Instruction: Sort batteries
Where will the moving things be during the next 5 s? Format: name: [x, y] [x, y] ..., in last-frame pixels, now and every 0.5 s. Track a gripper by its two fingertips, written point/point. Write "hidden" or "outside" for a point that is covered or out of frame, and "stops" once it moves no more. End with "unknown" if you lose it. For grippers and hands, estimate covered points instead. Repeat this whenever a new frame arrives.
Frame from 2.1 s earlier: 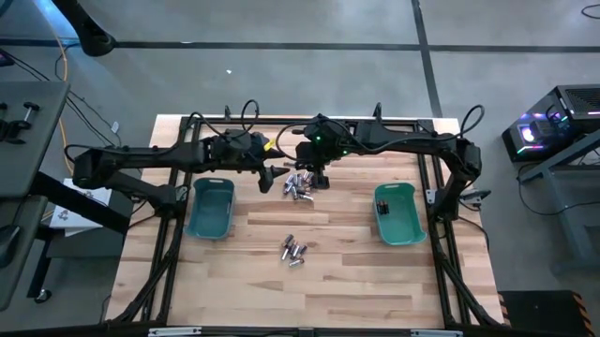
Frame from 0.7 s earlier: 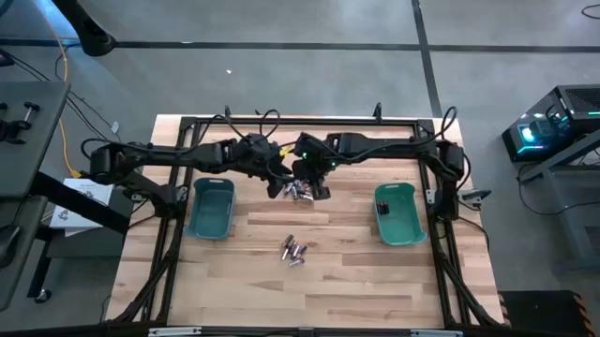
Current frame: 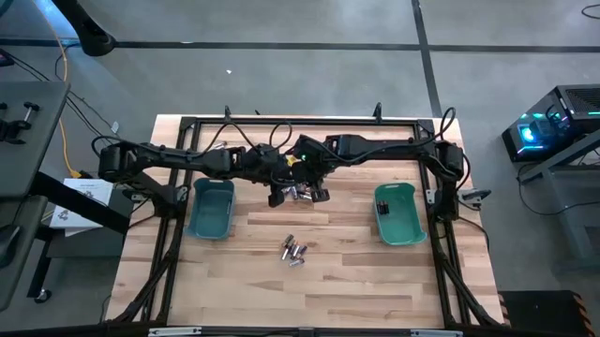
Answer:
robot's left gripper: [295, 181]/[295, 184] [289, 182]/[289, 184] [231, 183]/[233, 185] [215, 199]/[217, 199] [213, 205]/[216, 205] [213, 205]/[216, 205] [210, 204]/[219, 205] [228, 191]/[236, 196] [249, 158]/[256, 163] stops
robot's right gripper: [301, 183]/[300, 182] [300, 183]/[300, 178] [303, 150]/[305, 140] [298, 144]/[300, 134] [297, 142]/[299, 132] [297, 143]/[299, 133] [297, 142]/[300, 132] [317, 144]/[317, 136] [321, 204]/[319, 196] [309, 200]/[312, 192] [310, 202]/[311, 199]

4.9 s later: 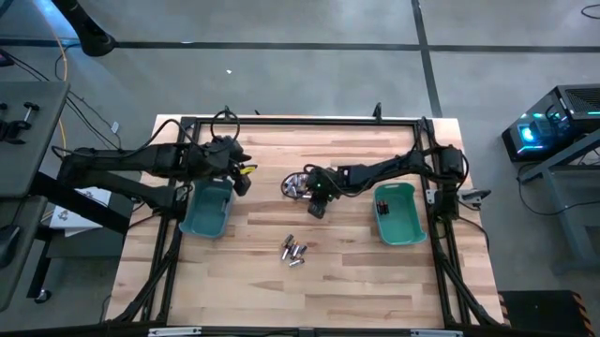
silver cylindrical battery: [307, 198] [300, 205] [301, 218] [304, 217] [304, 204] [304, 199] [306, 207] [299, 203] [291, 195] stops
robot's left gripper: [251, 158]/[256, 165] [253, 163]/[257, 171] [253, 164]/[258, 171] [254, 168]/[259, 175] [255, 168]/[260, 174] [255, 168]/[260, 174] [255, 168]/[260, 174] [277, 188]/[279, 197] [288, 194]/[290, 204] stops
robot's right gripper: [309, 202]/[312, 198] [303, 211]/[304, 211] [298, 220]/[299, 211] [298, 222]/[300, 214] [307, 205]/[310, 192] [307, 206]/[309, 196] [310, 212]/[311, 210] [297, 201]/[297, 200] [294, 197]/[294, 196] stops

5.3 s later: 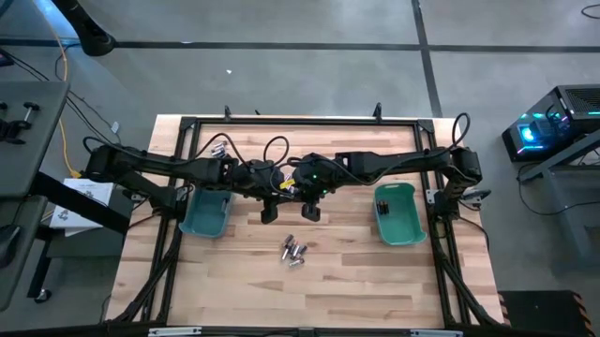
silver cylindrical battery: [290, 195] [287, 181] [284, 167] [281, 153] [279, 151] [279, 151] [280, 156] [282, 164] [284, 170] [285, 171] hidden
robot's left gripper: [291, 196]/[291, 201] [282, 202]/[283, 204] [274, 174]/[275, 176] [280, 153]/[280, 155] [279, 151]/[279, 153] [279, 150]/[279, 153] [279, 159]/[280, 167] [284, 167]/[285, 176] [285, 171]/[286, 176] [280, 174]/[281, 176] [213, 203]/[214, 204]
robot's right gripper: [293, 198]/[294, 197] [298, 198]/[299, 191] [295, 197]/[296, 191] [293, 155]/[293, 147] [281, 157]/[281, 147] [281, 153]/[280, 152] [283, 157]/[283, 156] [281, 166]/[281, 165] [283, 168]/[283, 167] [283, 169]/[285, 163] [283, 164]/[287, 155]

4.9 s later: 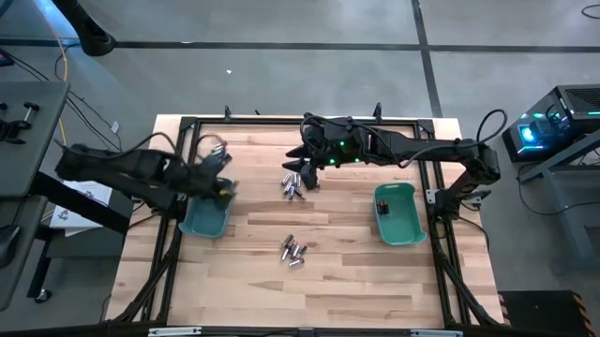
robot's left gripper: [230, 195]/[231, 196] [202, 215]/[204, 215] [209, 210]/[211, 210] [210, 208]/[212, 209] [214, 210]/[217, 211] [210, 210]/[215, 212] [211, 206]/[221, 209] [223, 180]/[232, 183] [240, 171]/[248, 176] stops
robot's right gripper: [283, 165]/[287, 156] [283, 157]/[287, 148] [282, 157]/[286, 148] [282, 158]/[286, 149] [282, 160]/[285, 151] [282, 160]/[286, 151] [282, 160]/[286, 151] [292, 195]/[296, 186] [285, 188]/[284, 178] [286, 180]/[285, 171] [285, 181]/[284, 174]

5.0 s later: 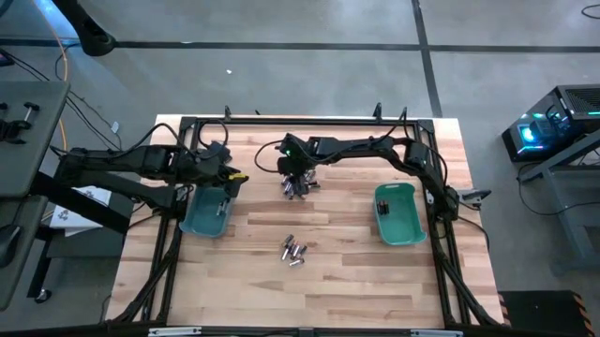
silver cylindrical battery: [287, 179] [285, 180] [283, 180] [263, 165] [251, 153] [246, 147] [246, 147] [246, 147] [246, 147] [246, 148] [236, 165]
robot's left gripper: [240, 172]/[248, 178] [240, 172]/[248, 178] [240, 172]/[248, 178] [234, 167]/[241, 172] [240, 147]/[242, 160] [246, 140]/[247, 154] [247, 142]/[247, 148] [245, 145]/[245, 147] [252, 146]/[253, 156] [253, 149]/[253, 152] [249, 150]/[250, 153]
robot's right gripper: [285, 181]/[284, 174] [285, 185]/[285, 179] [286, 185]/[286, 184] [267, 166]/[267, 165] [250, 152]/[250, 151] [250, 156]/[249, 154] [250, 155]/[249, 154] [250, 154]/[249, 152] [250, 154]/[249, 152] [249, 154]/[249, 153] [250, 157]/[249, 147]

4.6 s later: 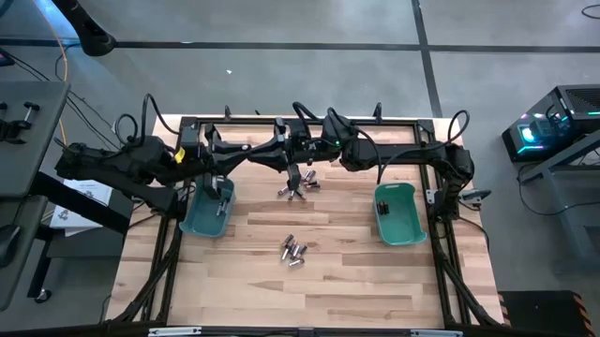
silver cylindrical battery: [247, 148] [233, 169] [219, 191] [205, 213] hidden hidden hidden hidden hidden [202, 208] [202, 208]
robot's left gripper: [253, 149]/[253, 152] [246, 152]/[247, 154] [209, 191]/[211, 191] [206, 205]/[208, 205] [208, 201]/[210, 201] [216, 204]/[218, 205] [214, 207]/[216, 207] [220, 205]/[224, 206] [215, 203]/[226, 204] [231, 187]/[239, 192] [241, 173]/[248, 181]
robot's right gripper: [249, 155]/[249, 153] [253, 155]/[253, 143] [271, 145]/[273, 135] [270, 146]/[272, 136] [269, 150]/[271, 139] [268, 152]/[270, 141] [268, 152]/[270, 141] [268, 152]/[270, 141] [269, 153]/[271, 142] [287, 183]/[286, 171] [286, 197]/[286, 186]

